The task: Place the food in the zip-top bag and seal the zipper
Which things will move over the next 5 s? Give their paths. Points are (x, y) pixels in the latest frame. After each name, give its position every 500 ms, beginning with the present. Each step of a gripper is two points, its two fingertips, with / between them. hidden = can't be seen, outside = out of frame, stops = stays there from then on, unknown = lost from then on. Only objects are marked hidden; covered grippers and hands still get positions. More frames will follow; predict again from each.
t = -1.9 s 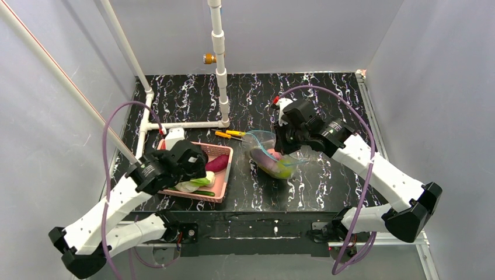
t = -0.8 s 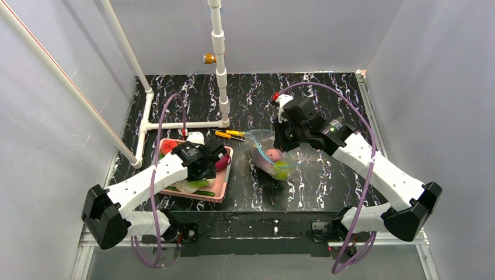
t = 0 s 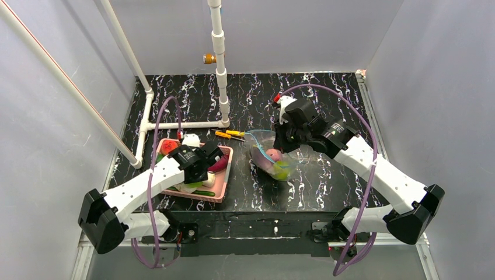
clear zip-top bag with blue zipper: (271, 155) (270, 152) (269, 148) (271, 150) (267, 147) (262, 148) (261, 148) (259, 151) stops
white cauliflower with green leaves: (187, 181) (193, 165) (201, 147) (242, 135) (250, 138) (248, 146) (249, 144) (248, 146) (248, 147) (248, 150) (248, 153)
green pear: (282, 170) (280, 167) (279, 164) (276, 164) (273, 160) (275, 159) (269, 163) stops
pink onion: (273, 155) (272, 153) (271, 149) (268, 153) (262, 153) (264, 148) (265, 151) (270, 154) hidden hidden hidden
robot's left gripper: (182, 178)/(196, 177) (189, 166)/(195, 165) (198, 150)/(204, 150) (241, 136)/(244, 135) (241, 143)/(245, 139) (242, 148)/(246, 144) (245, 146)/(251, 144) (242, 149)/(248, 146) (243, 151)/(247, 146) (242, 154)/(246, 148) (239, 157)/(250, 145)
robot's right gripper: (275, 145)/(275, 145) (275, 145)/(275, 145) (274, 137)/(274, 137) (268, 139)/(268, 139) (267, 133)/(267, 133) (259, 139)/(259, 139) (260, 138)/(260, 138) (258, 142)/(258, 142) (258, 141)/(258, 141) (253, 144)/(253, 144) (253, 145)/(253, 145)

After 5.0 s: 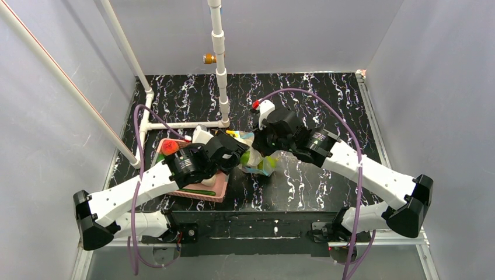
clear zip-top bag with blue zipper: (257, 154) (257, 150) (256, 153) (255, 153) (254, 153) (258, 160) (261, 160) (260, 158) (261, 159) (268, 161) (267, 163)
white cauliflower with green leaves: (248, 153) (248, 149) (244, 145) (247, 142) (246, 139) (250, 145) (254, 145) (252, 143) (256, 146) (260, 150) (259, 154)
green pear: (268, 165) (267, 161) (261, 172) (258, 172) (252, 172) (257, 179) (259, 179) (258, 177) (259, 179) (267, 180) (268, 181)
pink onion: hidden hidden (268, 157) (267, 158) (264, 158) (269, 164) (270, 164) (269, 163) (271, 163) (278, 162) (278, 163)
robot's left gripper: (240, 158)/(248, 148) (237, 153)/(252, 143) (238, 149)/(246, 146) (244, 147)/(248, 147) (240, 145)/(246, 144) (245, 148)/(250, 148) (248, 148)/(254, 148) (243, 143)/(250, 143) (252, 151)/(257, 150) (258, 152)/(265, 151) (245, 149)/(265, 150)
robot's right gripper: (252, 146)/(252, 146) (252, 141)/(252, 141) (252, 143)/(252, 143) (255, 145)/(255, 145) (254, 143)/(255, 143) (259, 148)/(270, 144) (267, 144)/(267, 144) (260, 140)/(260, 140) (264, 147)/(264, 147) stops

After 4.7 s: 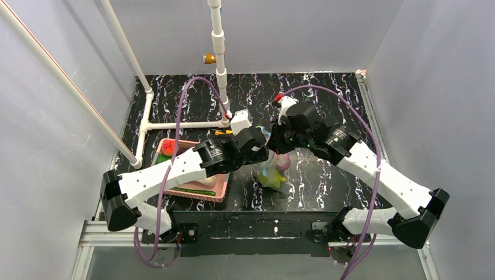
clear zip-top bag with blue zipper: (271, 161) (263, 165) (264, 160) (264, 161) (264, 160) (267, 158) (267, 158) (250, 168) (254, 159) (262, 153) (265, 157)
white cauliflower with green leaves: (261, 152) (258, 156) (254, 155) (254, 155) (254, 155) (256, 155) (257, 151) (260, 140) (258, 146) (259, 150) (260, 156)
green pear: (271, 179) (265, 182) (274, 178) (275, 178) (276, 177) (280, 173) (277, 175) (246, 186) (250, 183) (267, 176) (277, 173)
robot's left gripper: (254, 152)/(266, 151) (240, 146)/(260, 148) (232, 162)/(239, 162) (238, 172)/(246, 166) (246, 178)/(249, 173) (252, 176)/(254, 172) (258, 171)/(258, 171) (262, 146)/(262, 146) (251, 151)/(251, 151) (249, 157)/(249, 157) (228, 155)/(246, 154)

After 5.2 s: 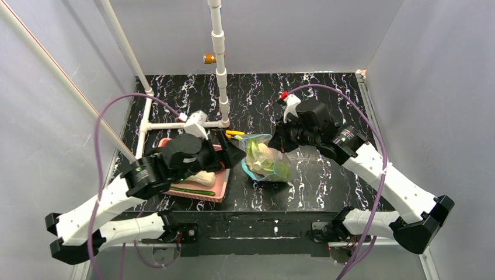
purple sweet potato: (217, 163) (217, 163) (217, 163) (217, 163) (216, 162) (214, 160) (210, 145) (220, 143) (236, 149) (252, 155) (252, 157)
robot's left gripper: (226, 155)/(244, 153) (194, 156)/(216, 152) (204, 157)/(219, 152) (208, 158)/(219, 167) (214, 160)/(221, 170) (212, 158)/(218, 166) (207, 142)/(215, 148) (226, 148)/(230, 146) (246, 150)/(249, 147) (251, 156)/(256, 150) (245, 161)/(255, 154)
robot's right gripper: (269, 143)/(269, 143) (270, 145)/(270, 145) (270, 147)/(270, 147) (270, 148)/(270, 148) (270, 149)/(270, 149) (269, 149)/(269, 149) (269, 149)/(269, 149) (261, 144)/(261, 144) stops

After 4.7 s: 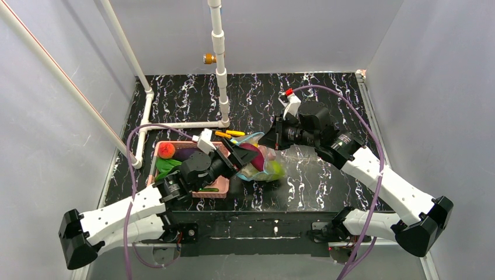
clear zip-top bag with blue zipper: (260, 158) (260, 159) (260, 160) (261, 161) (261, 162) (260, 165) (260, 165) (259, 164) (259, 167) (261, 169) (262, 170)
white cauliflower with green leaves: (252, 162) (252, 163) (252, 163) (253, 165) (257, 166) (256, 171) (255, 172) (254, 171) (255, 174) stops
purple sweet potato: (252, 156) (253, 157) (254, 157) (256, 159) (259, 161) (262, 160) (262, 155) (261, 155) (259, 158) stops
green pear: (275, 169) (275, 171) (275, 172) (278, 173) (277, 176) (272, 183) (273, 183) (273, 184) (274, 186) (277, 188) (278, 191)
robot's left gripper: (246, 161)/(256, 154) (228, 153)/(242, 150) (232, 162)/(240, 163) (232, 171)/(243, 171) (247, 166)/(247, 166) (254, 160)/(254, 160) (255, 153)/(255, 153) (255, 154)/(255, 154) (227, 155)/(242, 159) (216, 142)/(230, 152) (235, 141)/(238, 151)
robot's right gripper: (259, 140)/(259, 140) (260, 140)/(260, 140) (262, 142)/(262, 142) (263, 144)/(263, 144) (264, 147)/(264, 147) (262, 158)/(266, 155) (256, 171)/(272, 154) (263, 167)/(270, 159) (266, 165)/(266, 165) stops

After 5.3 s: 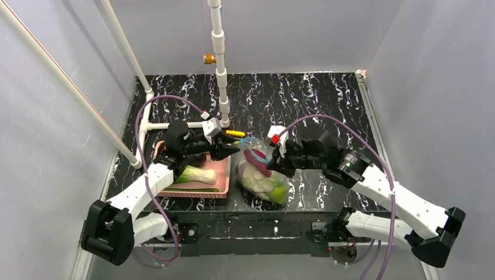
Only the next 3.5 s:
purple sweet potato: (258, 162) (257, 162) (256, 158) (257, 162) (257, 163) (257, 165) (257, 169) (260, 175)
green pear: (277, 193) (277, 189) (272, 177) (274, 180) (274, 180) (274, 181) (275, 184) (276, 194)
robot's left gripper: (237, 142)/(239, 148) (237, 150)/(238, 150) (235, 153)/(235, 154) (235, 155)/(235, 156) (234, 158)/(234, 159) (233, 159)/(233, 159) (232, 157)/(232, 158) (231, 149)/(231, 167)
robot's right gripper: (267, 166)/(267, 166) (269, 162)/(269, 162) (258, 164)/(267, 142) (242, 168)/(249, 144) (239, 162)/(247, 137) (235, 170)/(239, 148) (246, 162)/(246, 161) (250, 167)/(250, 167)

